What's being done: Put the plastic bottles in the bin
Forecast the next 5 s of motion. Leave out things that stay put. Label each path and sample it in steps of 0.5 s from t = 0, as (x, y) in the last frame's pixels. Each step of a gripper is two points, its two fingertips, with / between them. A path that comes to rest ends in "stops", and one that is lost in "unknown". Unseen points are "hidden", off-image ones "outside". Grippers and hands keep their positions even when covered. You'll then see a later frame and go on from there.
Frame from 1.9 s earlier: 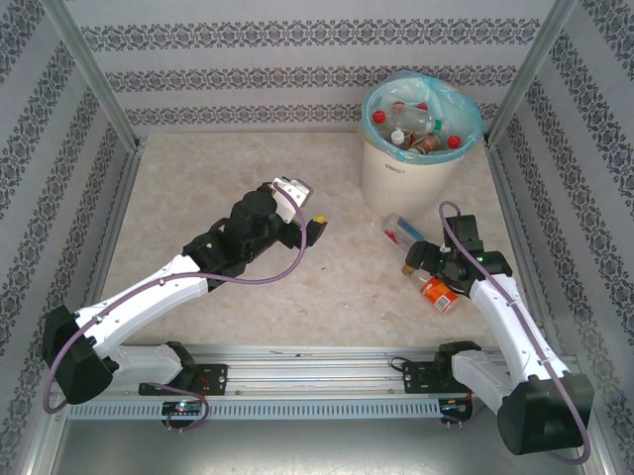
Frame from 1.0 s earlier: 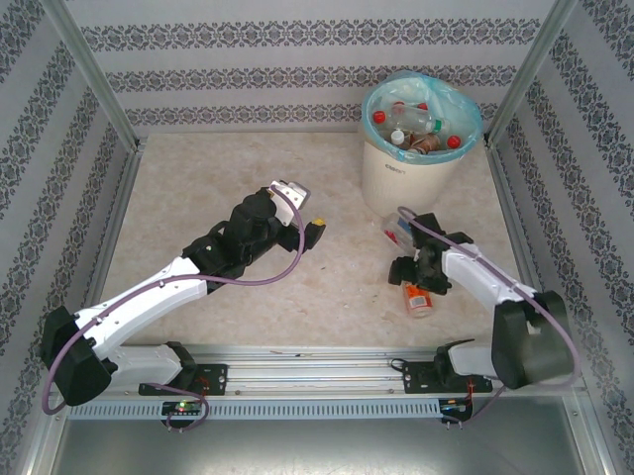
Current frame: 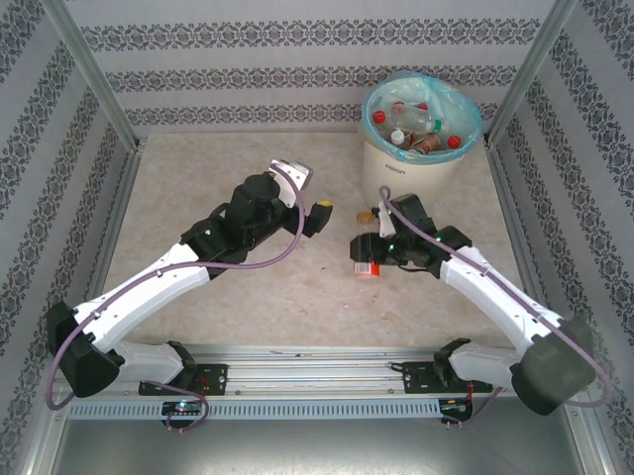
orange-label plastic bottle: (367, 246) (385, 126) (420, 106) (424, 123) (437, 136) hidden (437, 136) stops
clear bottle with blue cap: hidden (406, 237) (406, 237) (406, 237) (406, 237) (406, 237) (406, 237) (406, 237) (408, 237) (400, 235) (389, 232)
robot's left gripper: (290, 181)/(326, 202) (296, 163)/(333, 183) (294, 168)/(331, 187) (291, 173)/(329, 190) (288, 176)/(326, 193) (302, 192)/(337, 208) (326, 214)/(357, 225) (340, 236)/(368, 240) stops
robot's right gripper: (353, 252)/(370, 253) (369, 131)/(390, 127) (410, 104)/(431, 103) (413, 102)/(445, 100) (419, 102)/(450, 101) (405, 121)/(432, 119) (379, 202)/(402, 192) (393, 227)/(418, 222) (395, 235)/(423, 231) (392, 239)/(414, 233) (382, 245)/(402, 239)

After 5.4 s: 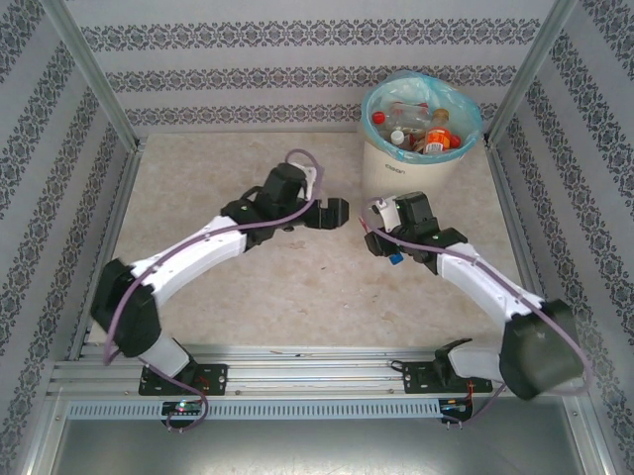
clear bottle with blue cap: (380, 231) (380, 182) (419, 94) (409, 104) (399, 115) (396, 121) (395, 126) stops
robot's left gripper: (315, 207)/(346, 211) (293, 157)/(328, 165) (348, 165)/(376, 169) (340, 178)/(371, 186) (332, 161)/(365, 174) (310, 154)/(343, 159) (290, 166)/(321, 164) (212, 166)/(251, 165) (157, 236)/(196, 228) (166, 240)/(203, 237) (175, 227)/(211, 228)
robot's right gripper: (371, 238)/(387, 230) (366, 177)/(384, 166) (408, 104)/(430, 99) (392, 119)/(419, 112) (386, 115)/(412, 109) (383, 109)/(402, 106) (381, 116)/(398, 115) (365, 136)/(391, 128) (386, 212)/(413, 208) (417, 225)/(446, 228) (411, 226)/(438, 224)

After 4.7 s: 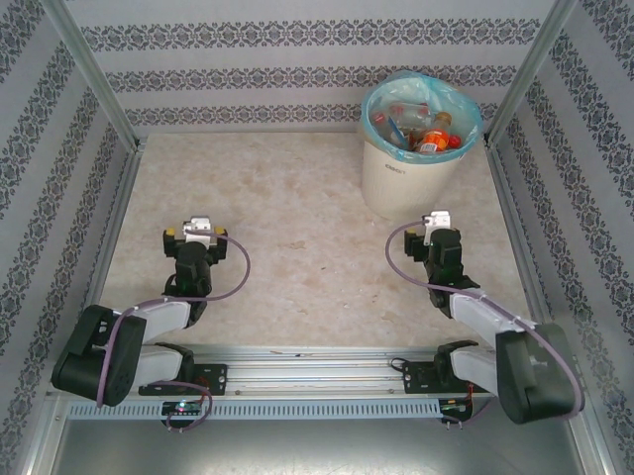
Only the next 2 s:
robot's left gripper: (176, 229)/(213, 228) (171, 226)/(208, 226) (180, 221)/(214, 222) (187, 214)/(222, 215) (189, 222)/(223, 224)
robot's right gripper: (414, 230)/(442, 229) (419, 230)/(446, 231) (422, 221)/(449, 223) (417, 216)/(449, 219) (415, 211)/(449, 214)

